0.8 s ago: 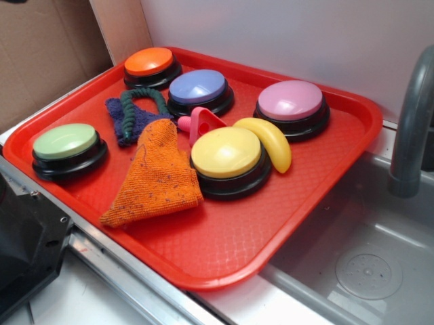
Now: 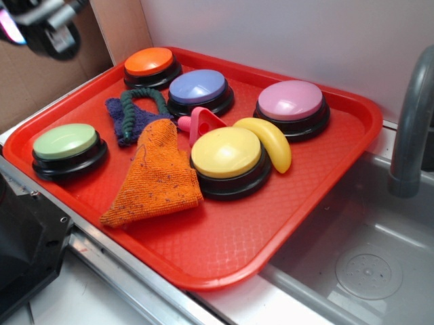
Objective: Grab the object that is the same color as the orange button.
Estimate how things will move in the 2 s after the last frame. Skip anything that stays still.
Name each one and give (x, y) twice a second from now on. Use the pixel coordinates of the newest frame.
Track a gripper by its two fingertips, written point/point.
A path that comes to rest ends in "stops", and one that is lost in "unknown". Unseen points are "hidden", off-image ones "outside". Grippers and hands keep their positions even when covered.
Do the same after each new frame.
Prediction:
orange cloth: (157, 179) (157, 179) (157, 179) (151, 174) (147, 171)
robot's right gripper: (33, 45)/(67, 54) (108, 135)/(150, 145) (122, 178)/(171, 189) (134, 197)/(171, 206) (128, 151)/(146, 155)

